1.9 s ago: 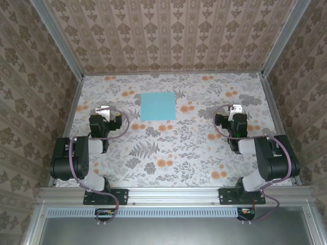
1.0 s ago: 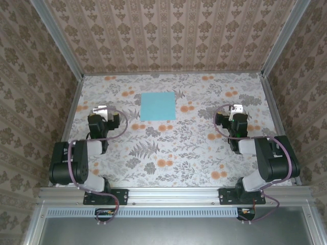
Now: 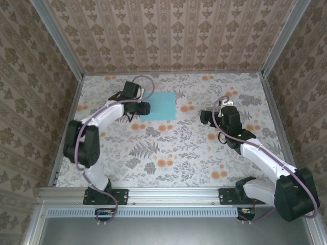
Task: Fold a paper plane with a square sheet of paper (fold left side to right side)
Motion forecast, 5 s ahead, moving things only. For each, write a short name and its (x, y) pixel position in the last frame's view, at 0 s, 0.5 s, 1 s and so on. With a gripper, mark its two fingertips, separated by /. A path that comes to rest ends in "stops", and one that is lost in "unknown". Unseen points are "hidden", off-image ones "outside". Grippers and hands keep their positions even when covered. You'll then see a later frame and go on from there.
light blue paper sheet: (158, 106) (158, 106) (159, 110) (162, 124) (164, 132) (165, 135) (165, 135) (168, 130) (175, 123) (181, 116) (178, 104)
robot's left gripper: (138, 109)/(147, 110) (158, 106)/(164, 107) (160, 111)/(166, 112) (164, 130)/(170, 132) (165, 137)/(171, 138) (151, 131)/(157, 130) (150, 142)/(155, 141) (151, 142)/(156, 141) (150, 140)/(156, 138) (137, 118)/(145, 113) (149, 98)/(153, 98)
robot's right gripper: (204, 112)/(222, 114) (202, 114)/(220, 115) (203, 114)/(220, 115) (204, 113)/(222, 115) (204, 114)/(222, 116) (185, 116)/(202, 117) (167, 119)/(183, 118) (162, 127)/(177, 125) (163, 131)/(171, 130) (176, 113)/(181, 114) (176, 98)/(177, 98)

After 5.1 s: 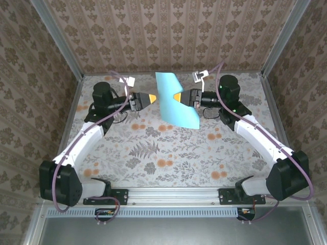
light blue paper sheet: (176, 102) (173, 104) (174, 119) (171, 135) (172, 138) (175, 138) (177, 138) stops
robot's left gripper: (152, 97)/(155, 98) (158, 96)/(159, 97) (158, 111)/(158, 111) (158, 130)/(158, 130) (155, 133)/(156, 133) (158, 132)/(162, 129) (169, 130)/(175, 127) (171, 130)/(174, 128) (171, 130)/(173, 128) (165, 133)/(171, 130) (165, 137)/(174, 135)
robot's right gripper: (174, 97)/(175, 97) (174, 98)/(175, 98) (182, 107)/(191, 107) (190, 123)/(198, 125) (185, 135)/(187, 135) (182, 136)/(183, 136) (182, 135)/(184, 136) (180, 126)/(185, 128) (176, 130)/(180, 133) (180, 133)/(180, 133) (183, 135)/(183, 135)

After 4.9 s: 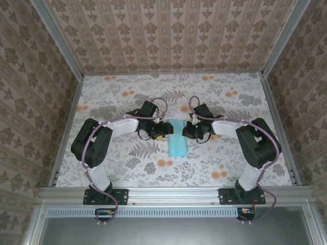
robot's right gripper: (183, 135)/(183, 135) (183, 136)/(184, 136) (187, 128)/(194, 130) (196, 126)/(207, 130) stops

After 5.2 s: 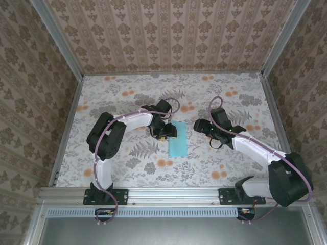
robot's left gripper: (166, 139)/(174, 138) (166, 139)/(175, 138) (166, 139)/(175, 138) (166, 139)/(174, 138) (166, 139)/(175, 138) (166, 139)/(175, 138) (166, 139)/(175, 138) (166, 139)/(175, 138) (165, 138)/(176, 137) (174, 132)/(179, 131) (175, 139)/(179, 139)
robot's right gripper: (197, 126)/(209, 130) (197, 126)/(209, 131) (197, 126)/(209, 131) (197, 126)/(209, 131) (196, 127)/(207, 131) (188, 135)/(190, 135) (183, 137)/(184, 137) stops

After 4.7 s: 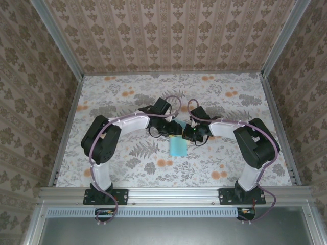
robot's left gripper: (177, 135)/(181, 134) (173, 141)/(176, 140) (169, 141)/(172, 141) (168, 138)/(170, 138) (172, 141)/(175, 141) (172, 142)/(174, 141) (172, 142)/(174, 141) (172, 142)/(175, 141) (172, 145)/(174, 144) (169, 155)/(172, 154) (166, 156)/(169, 156)
robot's right gripper: (184, 138)/(185, 138) (184, 138)/(185, 138) (184, 138)/(185, 138) (184, 138)/(185, 138) (184, 138)/(185, 138) (184, 132)/(185, 132) (176, 128)/(176, 128) stops

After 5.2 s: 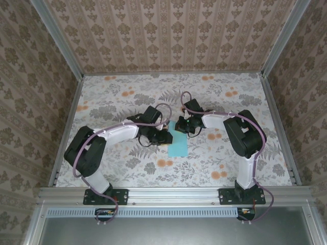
robot's left gripper: (169, 144)/(172, 144) (172, 147)/(175, 146) (172, 147)/(175, 147) (172, 147)/(175, 147) (172, 147)/(175, 147) (177, 139)/(180, 138) (174, 137)/(176, 137) (173, 132)/(174, 132) (170, 124)/(171, 124) (170, 123)/(172, 123) (171, 133)/(173, 133)
robot's right gripper: (176, 130)/(177, 130) (176, 130)/(177, 130) (177, 129)/(178, 129) (184, 135)/(184, 135) (184, 149)/(184, 149) stops

